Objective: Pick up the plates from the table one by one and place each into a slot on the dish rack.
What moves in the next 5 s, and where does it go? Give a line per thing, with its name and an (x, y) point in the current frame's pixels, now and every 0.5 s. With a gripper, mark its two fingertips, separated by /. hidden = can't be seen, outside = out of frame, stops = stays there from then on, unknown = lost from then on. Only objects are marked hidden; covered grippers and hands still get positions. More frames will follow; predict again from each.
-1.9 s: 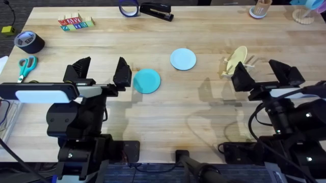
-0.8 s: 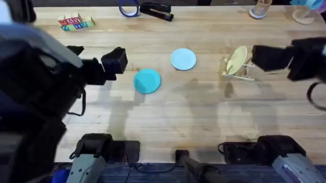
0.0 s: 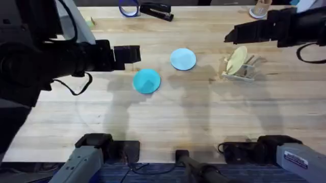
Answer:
robot's left gripper: (107, 54)/(134, 52) (121, 56)/(122, 56) (130, 63)/(130, 63) (131, 60)/(131, 60) (136, 68)/(136, 68) (136, 67)/(136, 67) (135, 69)/(135, 69) (138, 76)/(138, 76) (140, 78)/(140, 78) stops
robot's right gripper: (228, 39)/(249, 38) (227, 38)/(248, 38) (227, 37)/(248, 39) (227, 37)/(247, 39) (227, 37)/(247, 39) (227, 35)/(247, 40) (227, 34)/(247, 41) (227, 34)/(247, 41) (227, 34)/(247, 41) (227, 32)/(246, 43) (192, 47)/(212, 55)

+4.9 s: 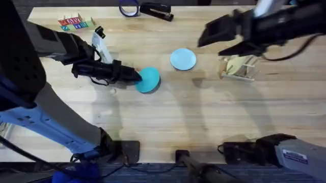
teal plate: (147, 80) (147, 80) (147, 80) (147, 80) (147, 80) (147, 80) (147, 80) (147, 79) (148, 77) (150, 75) (173, 57)
robot's left gripper: (140, 78)/(140, 78) (140, 78)/(140, 78) (140, 78)/(140, 78) (140, 78)/(140, 78) (140, 78)/(140, 78) (140, 78)/(140, 78) (140, 78)/(140, 78) (140, 77)/(140, 77) (139, 77)/(139, 77) (132, 69)/(132, 69) (114, 58)/(114, 58)
robot's right gripper: (201, 44)/(220, 52) (164, 56)/(184, 64) (150, 66)/(171, 74) (146, 63)/(167, 70) (145, 70)/(167, 76) (138, 74)/(158, 79) (144, 76)/(155, 79) (152, 77)/(155, 78) (152, 76)/(152, 76) (151, 75)/(151, 75) (174, 53)/(175, 53)

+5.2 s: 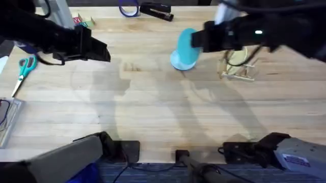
teal plate: (188, 46) (242, 39) (264, 41) (268, 45) (261, 50) (256, 53) (254, 56) (251, 56) (247, 59) (245, 60) (244, 60)
robot's left gripper: (108, 58)/(108, 58) (97, 59)/(112, 57) (92, 58)/(116, 55) stops
robot's right gripper: (195, 44)/(195, 44) (249, 37)/(249, 37) (279, 37)/(279, 38) (276, 44)/(276, 44) (274, 45)/(274, 45) (267, 47)/(267, 47) (260, 50)/(260, 50) (257, 50)/(257, 50) (253, 58)/(253, 58) (250, 56)/(250, 56) (248, 55)/(253, 55)

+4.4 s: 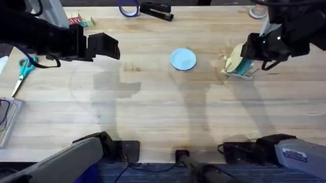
robot's left gripper: (92, 58)/(116, 54) (92, 58)/(116, 54) (92, 58)/(116, 54) (92, 57)/(116, 53) (96, 55)/(119, 51) (115, 46)/(138, 46) (148, 36)/(170, 36) (177, 38)/(182, 37) (184, 36)/(184, 36) (182, 32)/(182, 32) (181, 37)/(181, 37)
robot's right gripper: (250, 56)/(251, 56) (248, 55)/(252, 55) (249, 52)/(257, 53) (261, 39)/(277, 42) (257, 34)/(292, 40) (256, 35)/(290, 41) stops

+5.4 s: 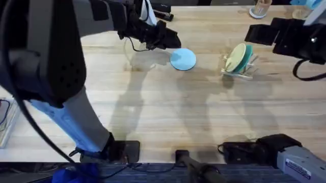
robot's left gripper: (179, 45)/(179, 45) (178, 56)/(178, 56) stops
robot's right gripper: (255, 37)/(290, 43) (255, 37)/(290, 43) (256, 37)/(289, 44) (253, 33)/(283, 45) (226, 40)/(249, 51) (206, 48)/(226, 57) (194, 52)/(213, 54) (190, 54)/(209, 56) (189, 53)/(207, 55) (189, 55)/(207, 58) (181, 57)/(198, 59)

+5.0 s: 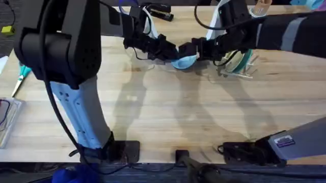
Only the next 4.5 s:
light blue plate: (184, 57) (184, 57) (182, 56) (181, 54) (182, 54) (185, 51) (199, 42) (214, 37) (235, 34) (262, 33)
robot's left gripper: (178, 57)/(178, 57) (178, 57)/(178, 57) (178, 57)/(178, 57) (176, 55)/(176, 55) (175, 55)/(175, 55) (164, 41)/(164, 41) (150, 18)/(150, 18) (134, 18)/(147, 16) (99, 5)/outside (103, 28)/(132, 26)
robot's right gripper: (181, 57)/(198, 59) (179, 57)/(194, 60) (183, 58)/(190, 60) (186, 56)/(186, 56) (185, 56)/(185, 56) (190, 54)/(190, 54) (204, 42)/(204, 42) (220, 37)/(220, 37) (238, 37)/(238, 37) (270, 32)/(270, 32)

